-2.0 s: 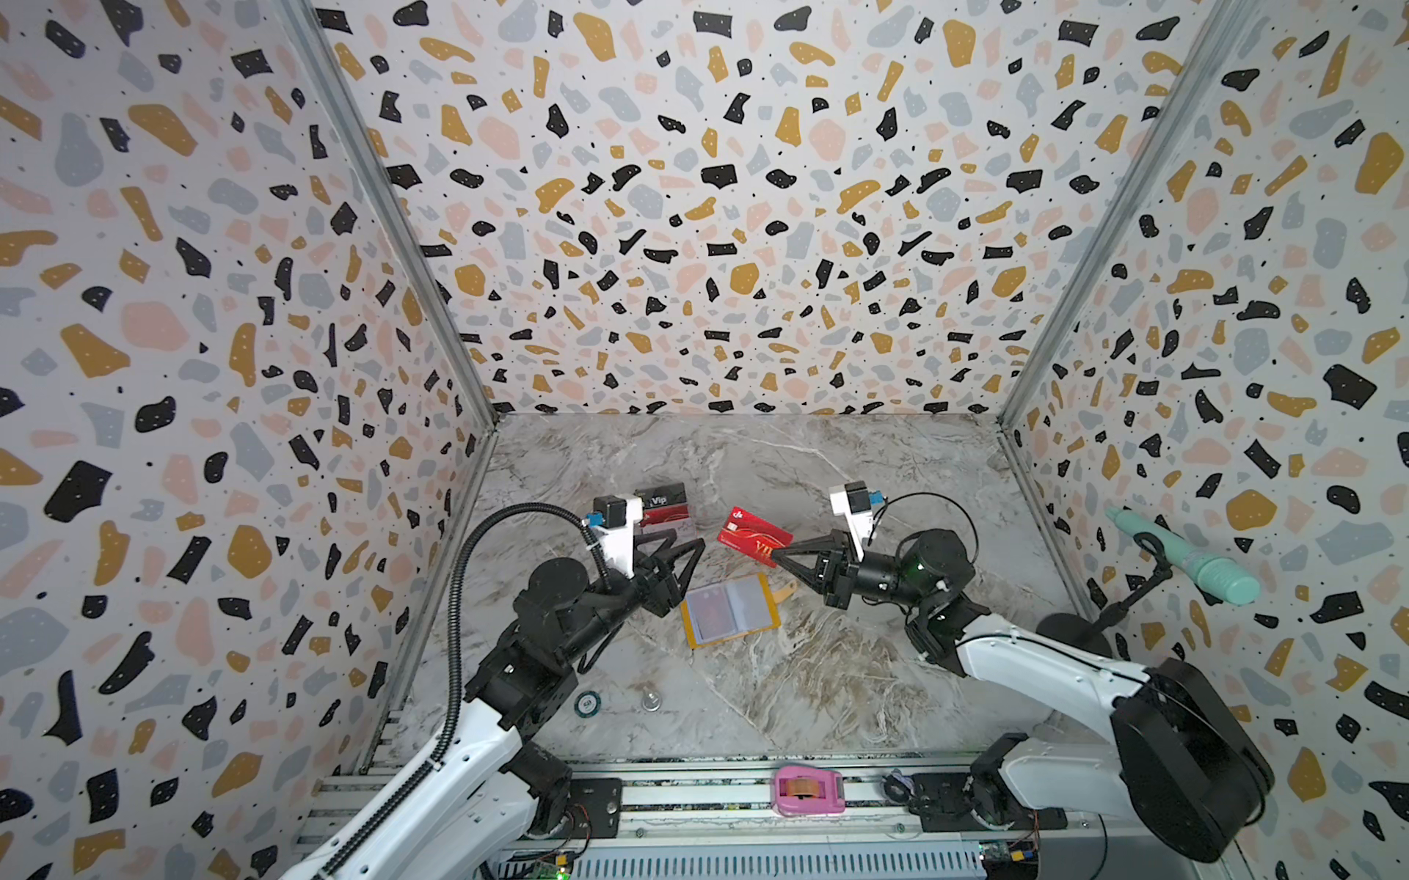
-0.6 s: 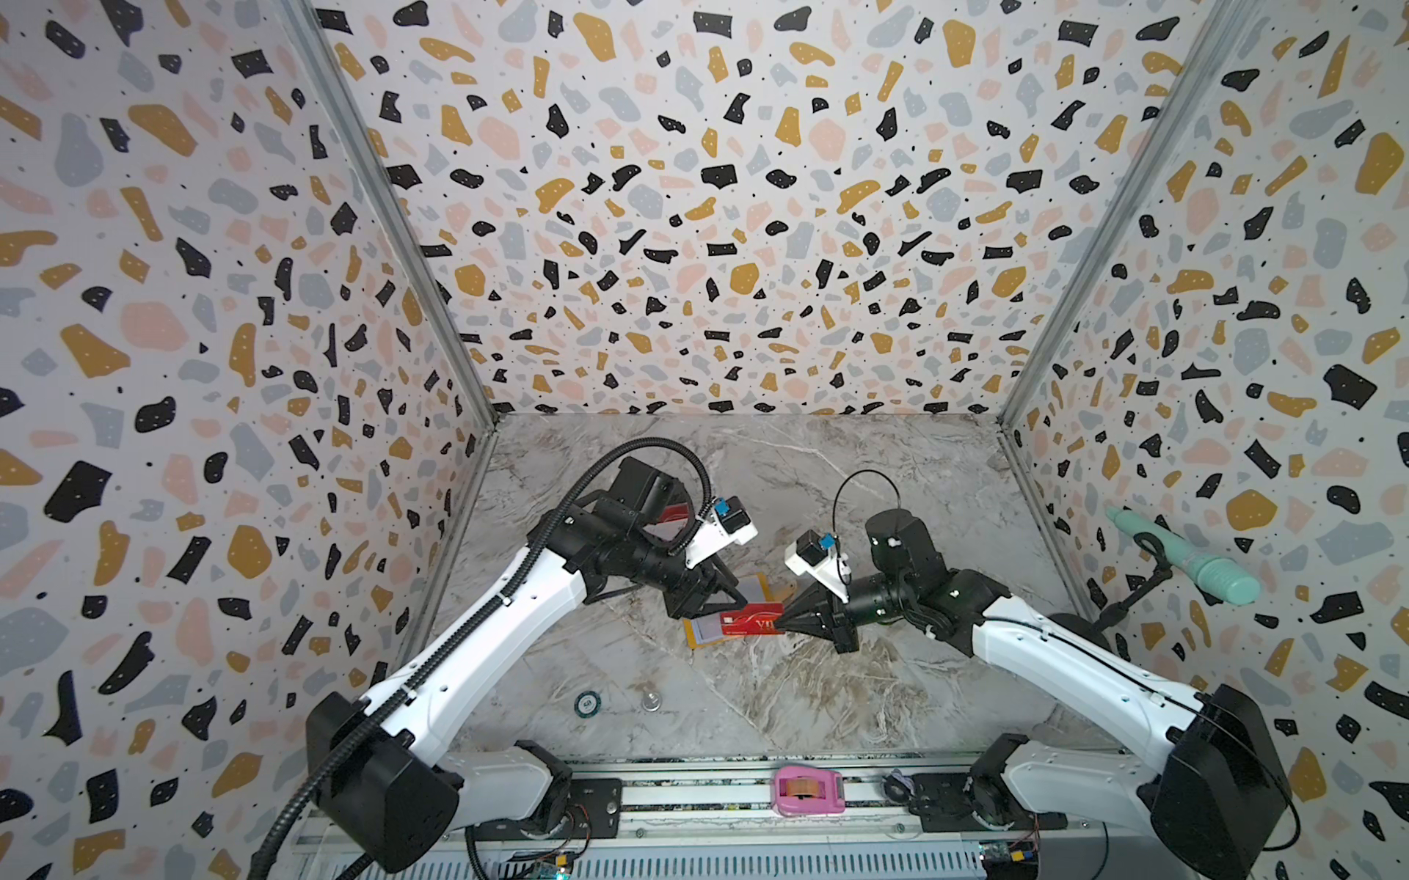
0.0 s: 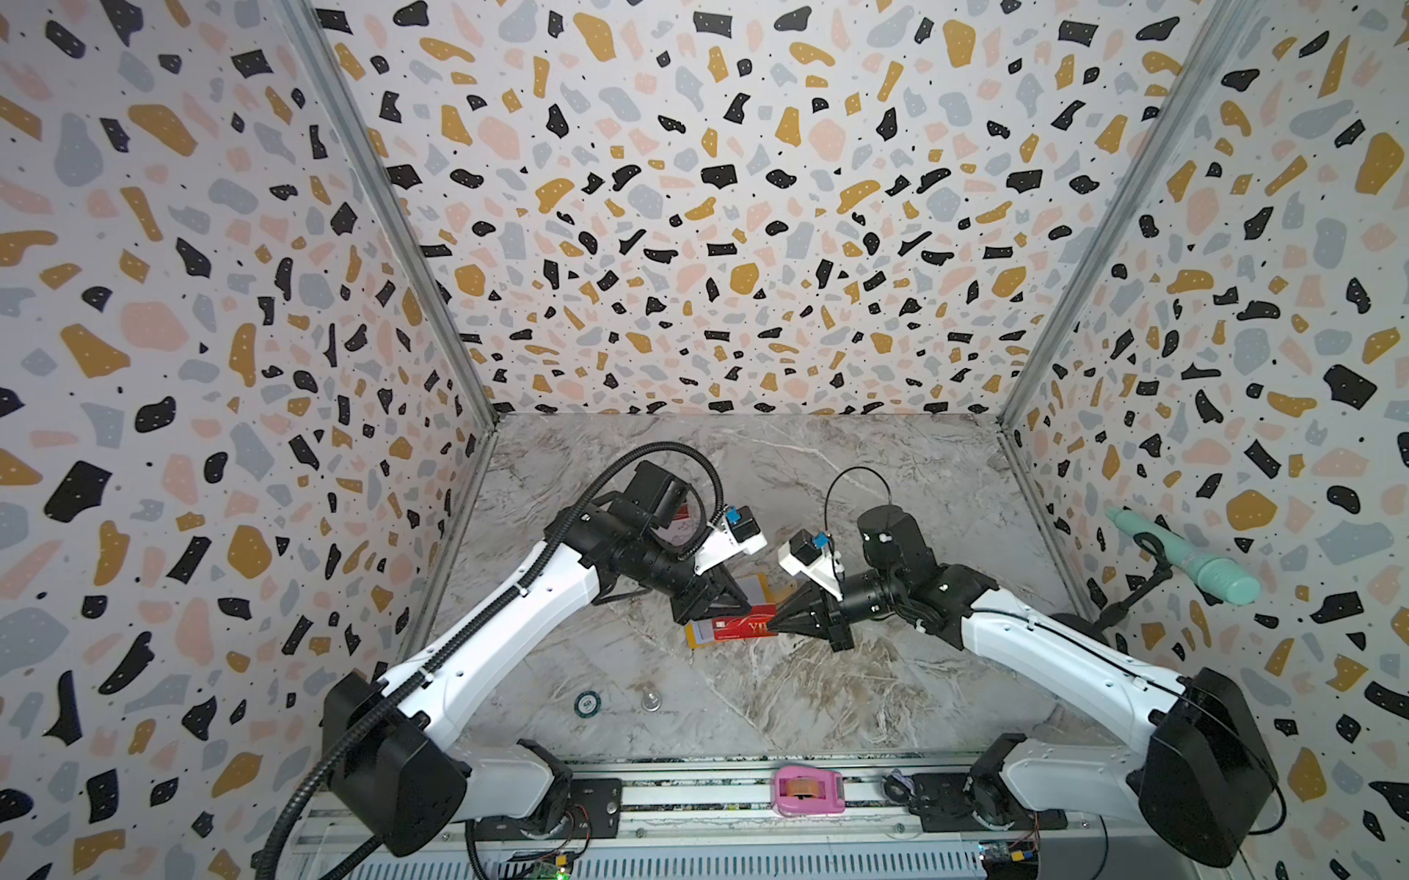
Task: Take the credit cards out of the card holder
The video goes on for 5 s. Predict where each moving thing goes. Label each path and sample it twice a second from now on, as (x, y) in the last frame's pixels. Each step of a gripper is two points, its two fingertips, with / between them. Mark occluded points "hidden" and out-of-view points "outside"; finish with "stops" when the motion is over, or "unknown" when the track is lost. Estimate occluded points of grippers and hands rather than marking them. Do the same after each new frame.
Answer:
red VIP card: (744, 623) (742, 623) (733, 611) (715, 587) (686, 554) (668, 525) stops
robot's left gripper: (747, 603)/(749, 610) (751, 609)/(752, 611) (748, 611)/(748, 611) (723, 573)/(723, 573) (690, 545)/(690, 545) (669, 516)/(669, 516) (670, 496)/(670, 497) (673, 495)/(673, 496) (674, 498)/(674, 498) (665, 500)/(665, 500) (667, 507)/(667, 507)
robot's right gripper: (766, 627)/(766, 627) (765, 623)/(765, 622) (766, 617)/(767, 602) (777, 608)/(785, 582) (779, 600)/(791, 572) stops

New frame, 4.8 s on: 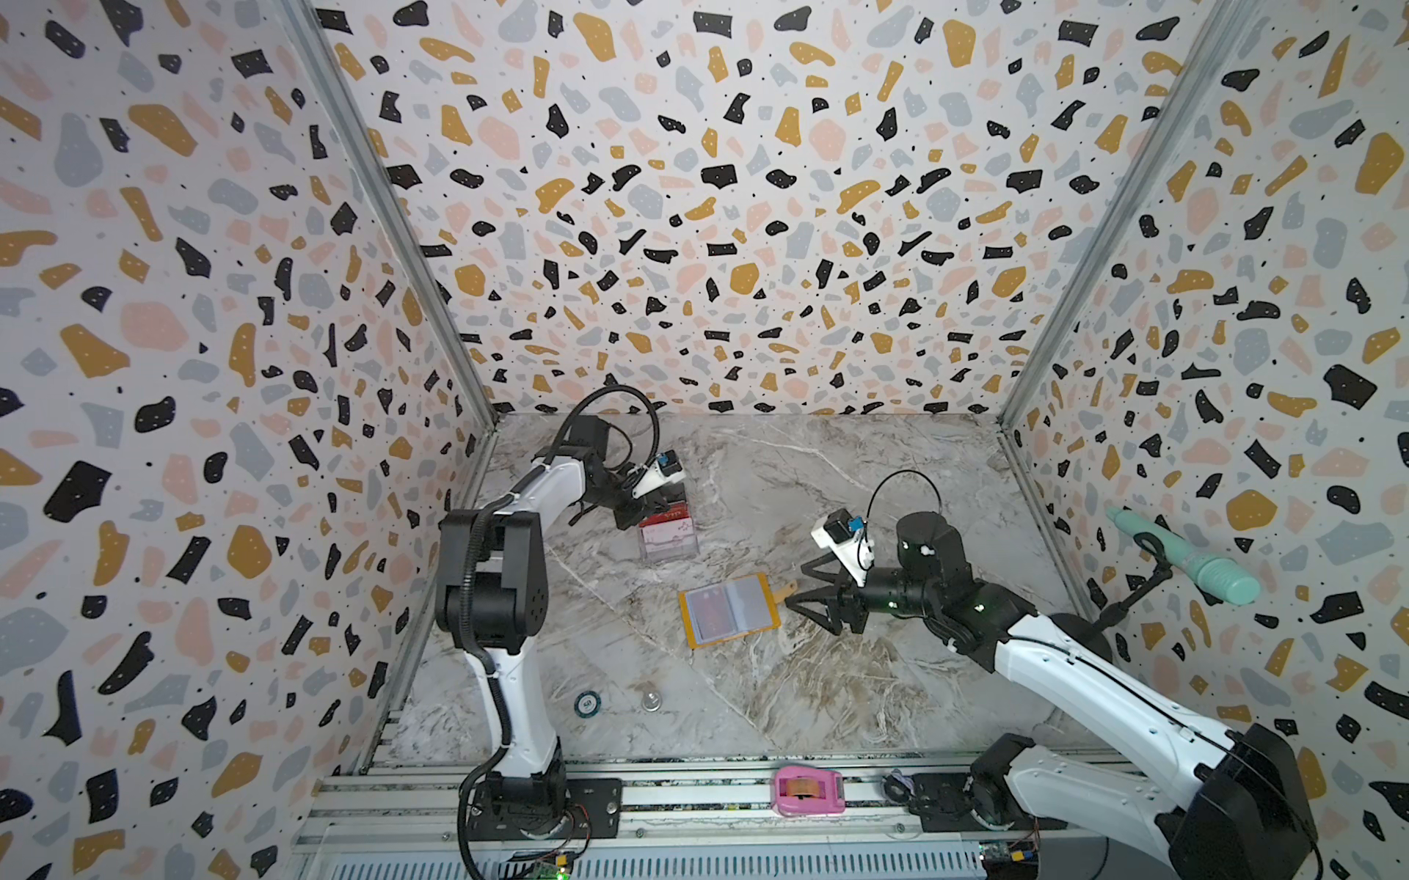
robot's left gripper: (666, 505)/(666, 505) (667, 511)/(667, 511) (666, 504)/(669, 511) (662, 489)/(670, 501) (642, 464)/(657, 479) (608, 496)/(631, 499) (647, 549)/(658, 549) (673, 611)/(674, 611) (690, 618)/(690, 618) stops
robot's right gripper: (786, 601)/(801, 572) (787, 601)/(802, 572) (787, 602)/(802, 573) (787, 600)/(803, 571) (788, 594)/(807, 566) (791, 583)/(815, 560) (775, 580)/(800, 560) (753, 586)/(779, 566) (730, 604)/(755, 584) (710, 614)/(736, 594) (697, 622)/(725, 600)

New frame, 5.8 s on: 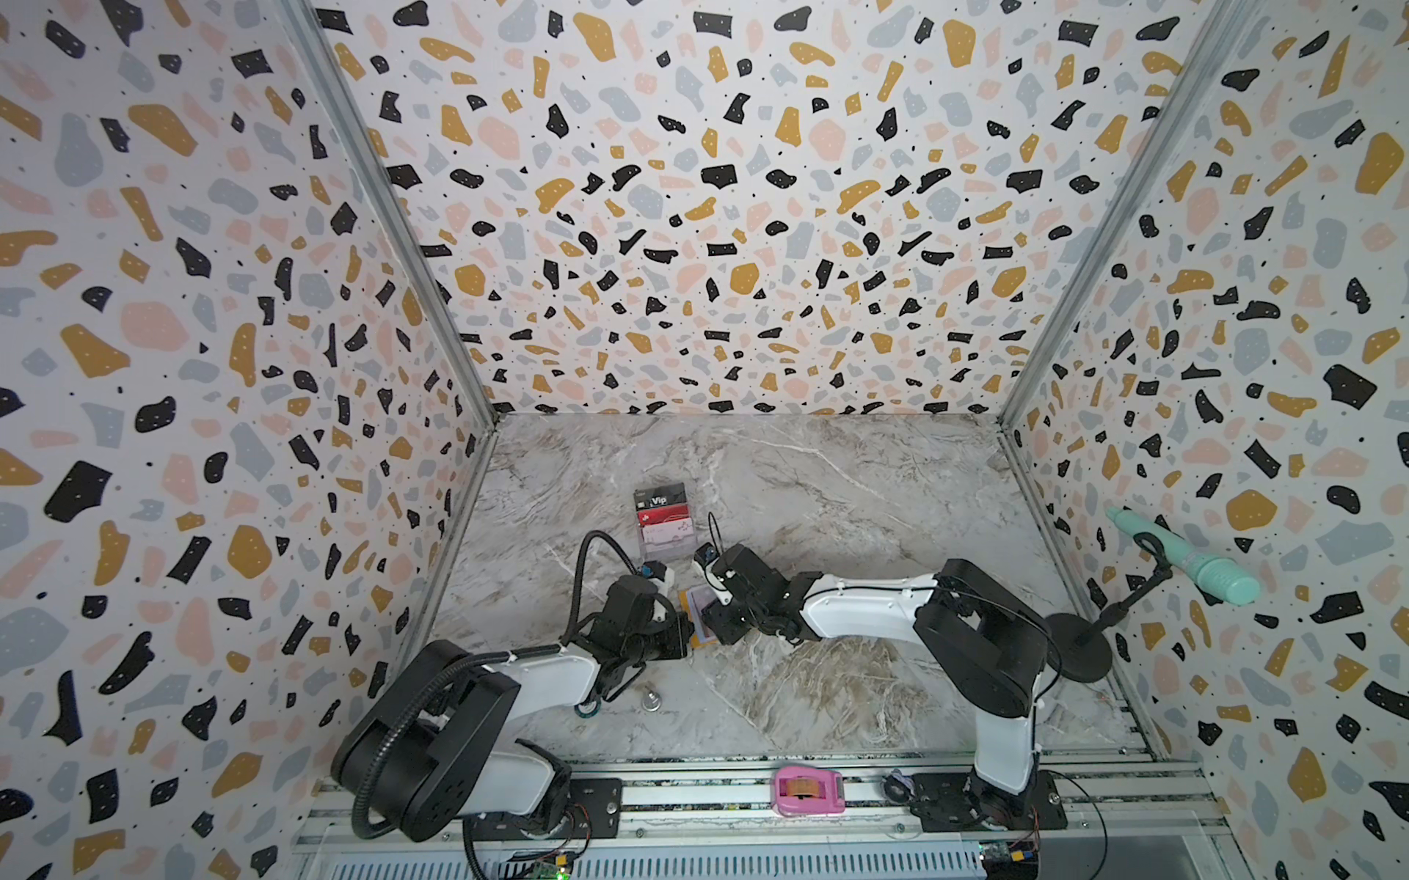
robot's right gripper: (702, 617)/(725, 600) (710, 608)/(729, 595) (732, 597)/(749, 588) (758, 591)/(776, 583) (743, 582)/(759, 574) (728, 600)/(739, 598) (722, 603)/(731, 602) stops

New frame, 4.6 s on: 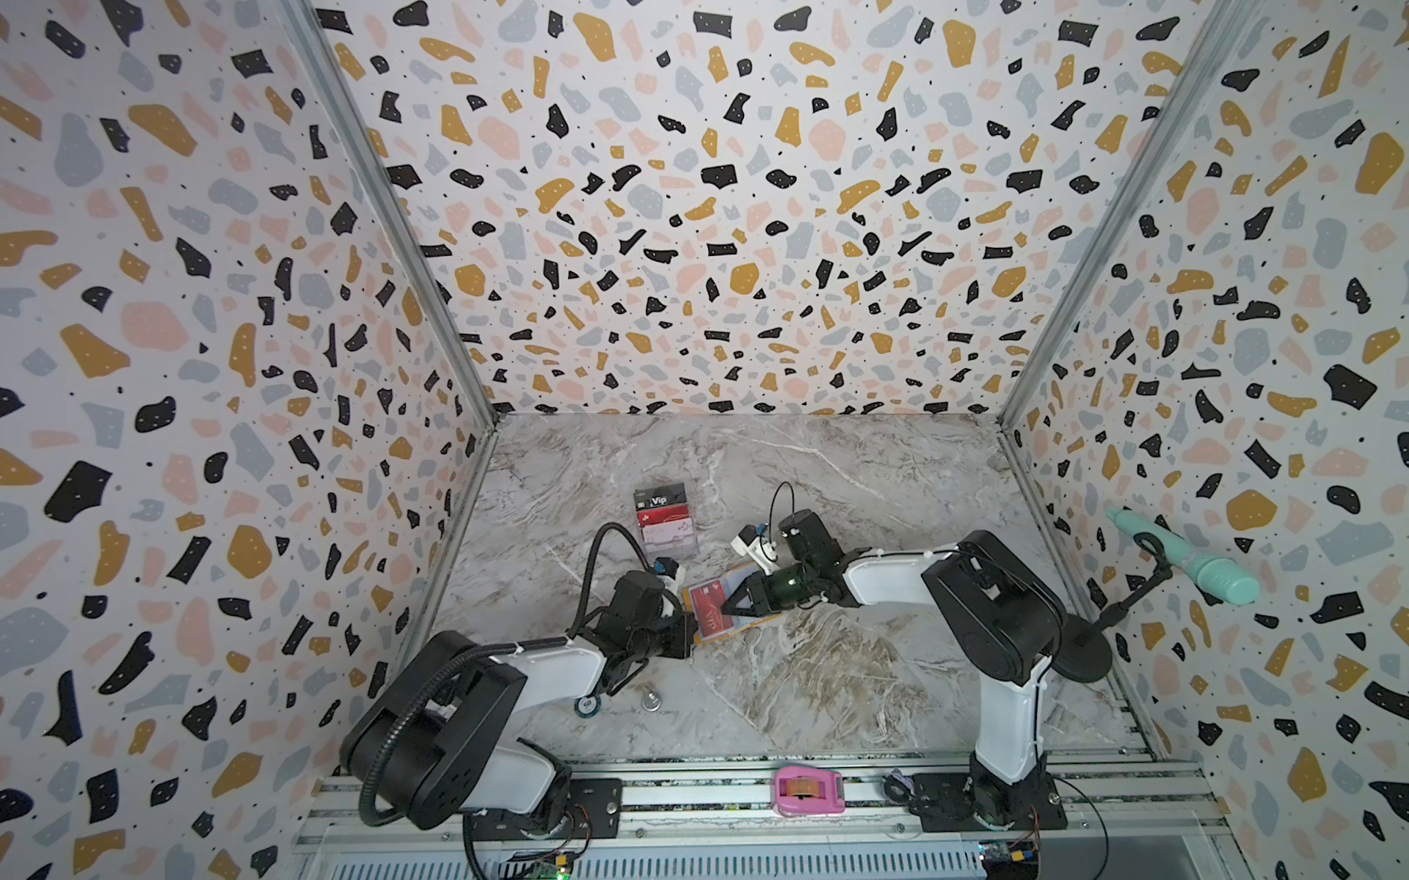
second red VIP card: (709, 609) (711, 609) (713, 610) (713, 610) (712, 609) (711, 608) (714, 607) (720, 607) (731, 603) (740, 598) (750, 593)
robot's right gripper: (721, 609)/(726, 609) (724, 612)/(729, 612) (728, 617)/(732, 618) (724, 615)/(730, 616) (720, 608)/(725, 609) (714, 613)/(719, 614) (710, 612)/(715, 613) (721, 616)/(725, 617) (732, 610)/(735, 611) (743, 607)/(745, 608) (755, 603)/(755, 603)

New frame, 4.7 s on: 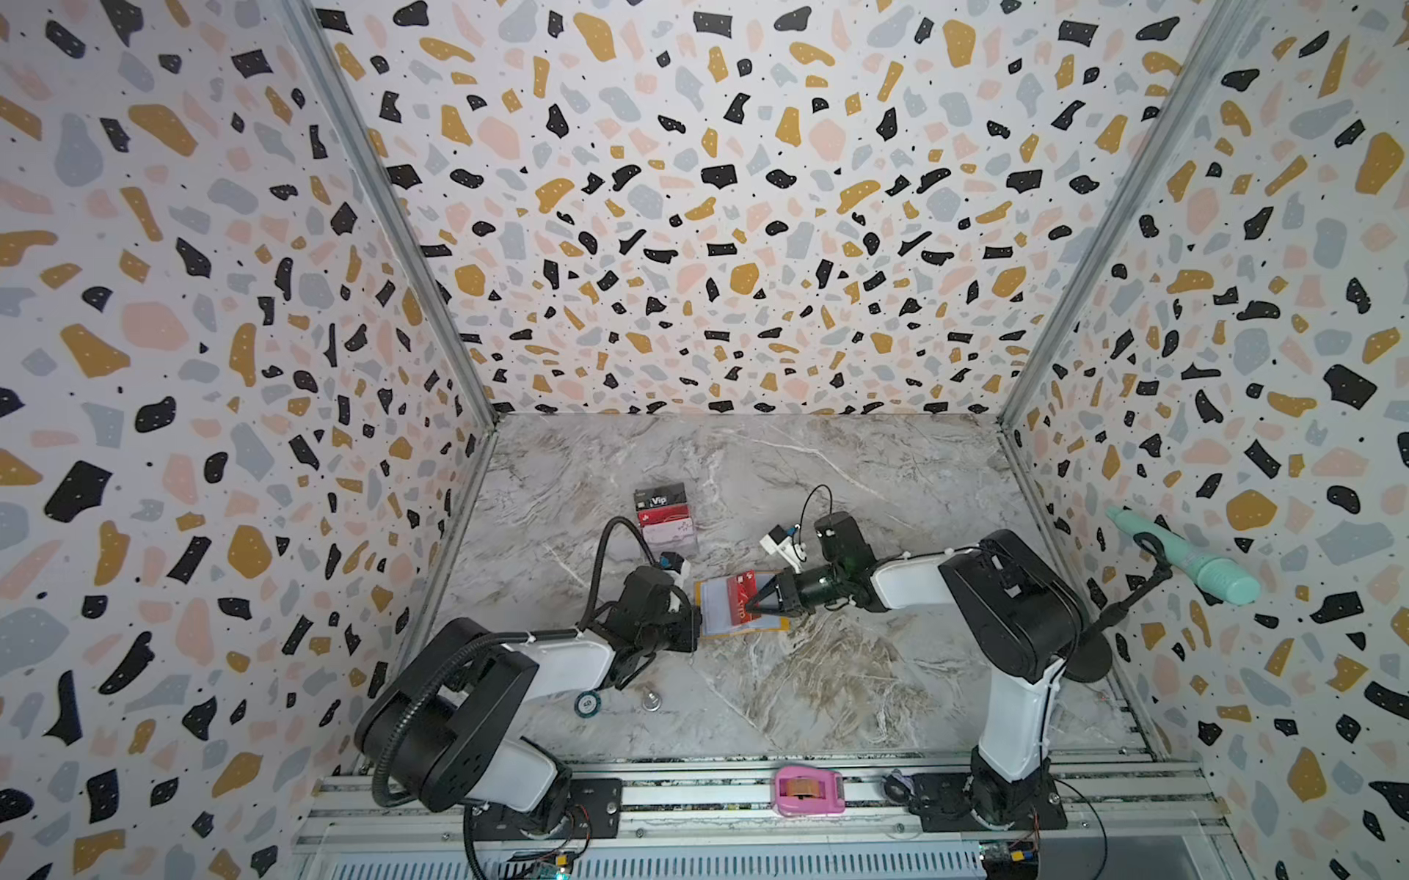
second red VIP card: (744, 596) (754, 591) (757, 580) (757, 578) (753, 601) (752, 604) (751, 607) (744, 583) (739, 560) (736, 550) (726, 546)
robot's left gripper: (700, 617)/(700, 617) (695, 620)/(696, 620) (687, 596)/(710, 600) (708, 578)/(734, 594) (729, 582)/(746, 603) (739, 596)/(745, 606) (741, 600)/(741, 600) (738, 579)/(738, 579) (718, 551)/(718, 551) (716, 547)/(716, 547) (701, 545)/(701, 545)
robot's right gripper: (748, 604)/(749, 605) (760, 603)/(760, 603) (765, 587)/(765, 587) (766, 587)/(766, 587) (765, 614)/(765, 613) (761, 616)/(761, 616) (761, 617)/(761, 617) (765, 615)/(762, 597) (768, 590)/(772, 572) (756, 581)/(757, 566) (743, 562)/(743, 554)

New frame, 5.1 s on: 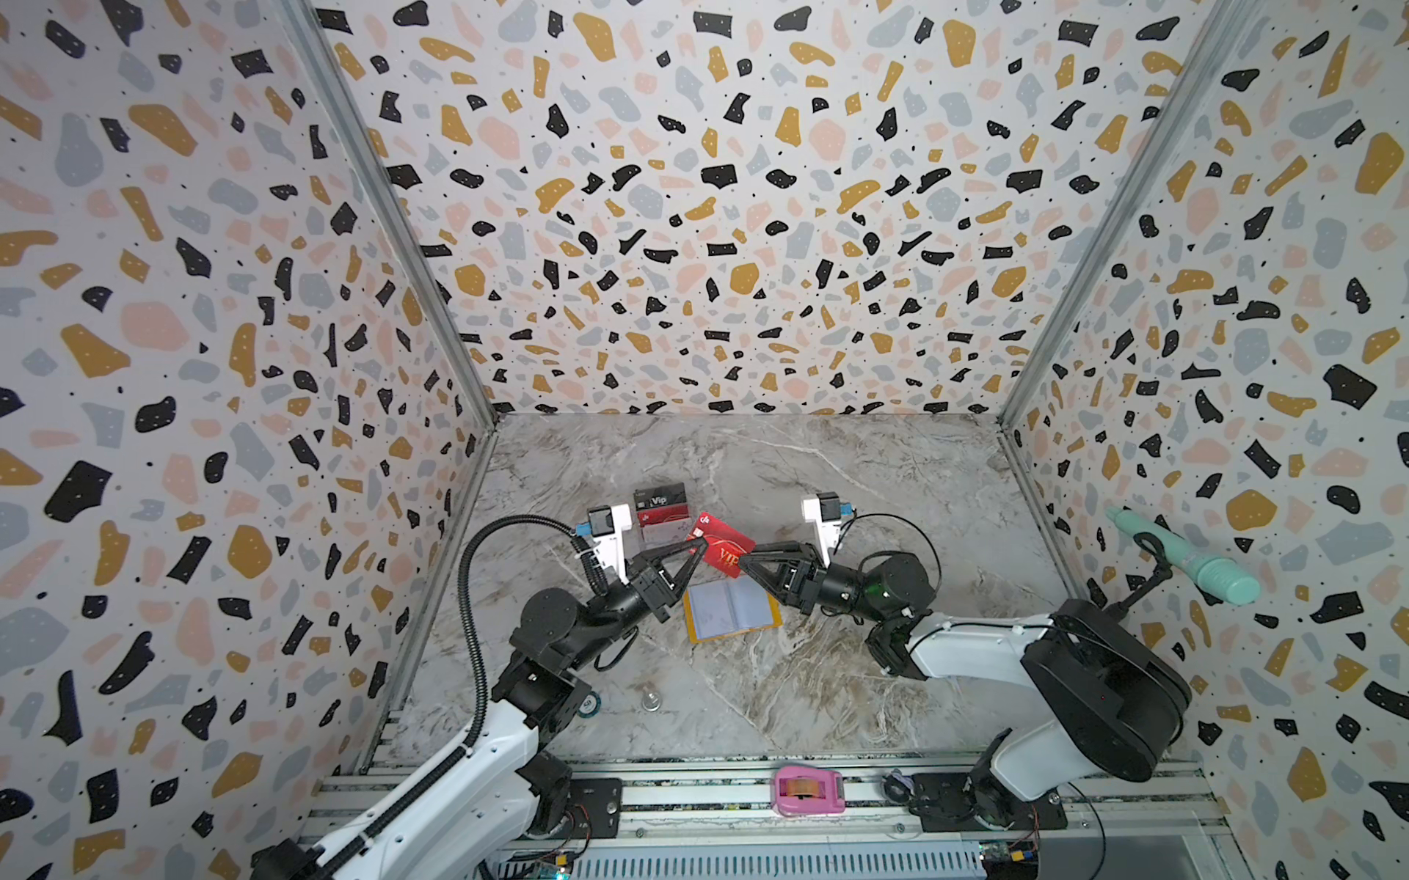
second red VIP card: (724, 546) (722, 544) (740, 535) (751, 545) (749, 607) (740, 629) (734, 631) (732, 632) (731, 633) (719, 606) (702, 569)
robot's left gripper: (700, 544)/(700, 544) (699, 544)/(699, 544) (685, 543)/(709, 554) (679, 537)/(718, 562) (702, 567)/(727, 593) (714, 599)/(728, 623) (722, 614)/(730, 632) (726, 623)/(731, 633) (729, 627)/(729, 628) (719, 608)/(719, 608) (695, 556)/(695, 556)
robot's right gripper: (739, 560)/(738, 553) (731, 558)/(730, 557) (747, 550)/(747, 550) (767, 553)/(767, 553) (761, 618)/(761, 618) (753, 628)/(753, 628) (749, 632)/(749, 631) (748, 632)/(748, 632) (747, 631)/(747, 631) (758, 637)/(757, 597) (780, 598)/(796, 557)

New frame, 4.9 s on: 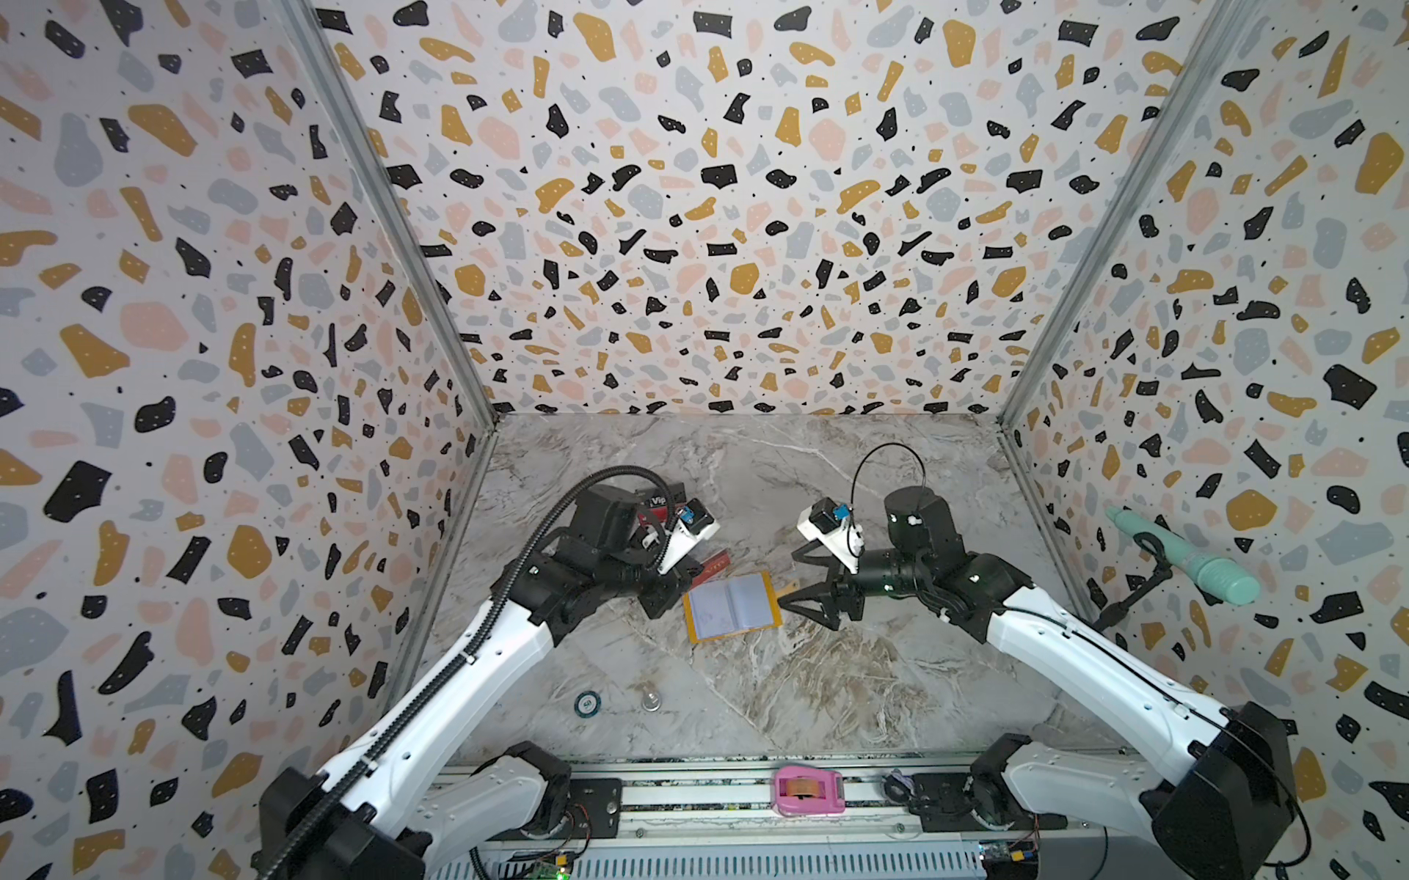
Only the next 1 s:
second red VIP card: (704, 572) (686, 548) (667, 525)
robot's left gripper: (700, 565)/(700, 565) (672, 525)/(672, 525) (664, 519)/(664, 519)
robot's right gripper: (778, 602)/(792, 560) (788, 583)/(813, 545) (795, 584)/(823, 545)

